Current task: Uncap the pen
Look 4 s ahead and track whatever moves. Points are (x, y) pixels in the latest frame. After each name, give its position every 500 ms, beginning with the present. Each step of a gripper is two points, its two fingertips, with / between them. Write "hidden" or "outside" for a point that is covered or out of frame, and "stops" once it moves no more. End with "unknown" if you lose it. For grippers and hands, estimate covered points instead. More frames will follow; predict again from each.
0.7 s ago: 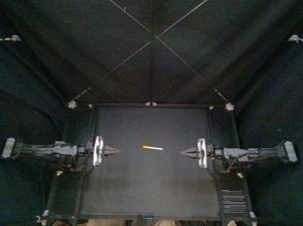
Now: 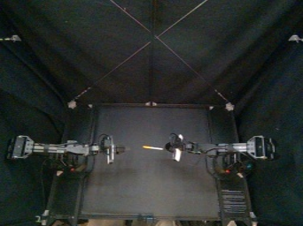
white pen body: (154, 148) (154, 148) (154, 148) (151, 149) (147, 151) (145, 152) (145, 152) (147, 152) (149, 153)
orange pen cap: (147, 147) (147, 147) (147, 147) (144, 149) (140, 150) (138, 151) (136, 150) (134, 150) (132, 150)
left gripper: (130, 148)/(130, 150) (132, 147)/(132, 152) (134, 146)/(135, 154) (134, 145)/(135, 154) (134, 144)/(135, 154) (134, 144)/(135, 153) (134, 145)/(134, 153) (132, 147)/(133, 152) (131, 148)/(131, 152)
right gripper: (165, 146)/(164, 150) (162, 145)/(160, 151) (158, 145)/(157, 152) (155, 147)/(154, 153) (151, 150)/(151, 153) (149, 151)/(149, 153) (149, 151)/(149, 153) (151, 151)/(151, 154) (153, 152)/(153, 154)

